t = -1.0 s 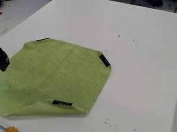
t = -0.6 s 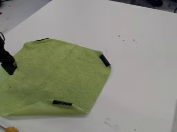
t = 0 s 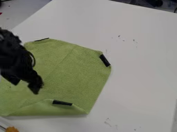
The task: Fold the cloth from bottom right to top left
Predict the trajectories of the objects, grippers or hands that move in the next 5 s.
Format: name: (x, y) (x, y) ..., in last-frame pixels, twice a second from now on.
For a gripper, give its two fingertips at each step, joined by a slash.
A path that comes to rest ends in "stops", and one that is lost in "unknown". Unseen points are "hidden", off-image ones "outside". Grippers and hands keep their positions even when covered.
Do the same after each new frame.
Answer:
green cloth: (50, 79) (50, 79) (50, 79) (50, 78) (50, 78) (48, 77) (46, 72) (48, 65) stops
black robot gripper: (36, 93)/(16, 84) (57, 103)/(37, 90) (69, 105)/(51, 95) (73, 108)/(57, 100) (73, 108)/(61, 103) (76, 100)/(63, 99) (73, 77)/(59, 77) (67, 44)/(60, 44) (62, 45)/(58, 45) (59, 55)/(53, 51) (62, 50)/(51, 42)

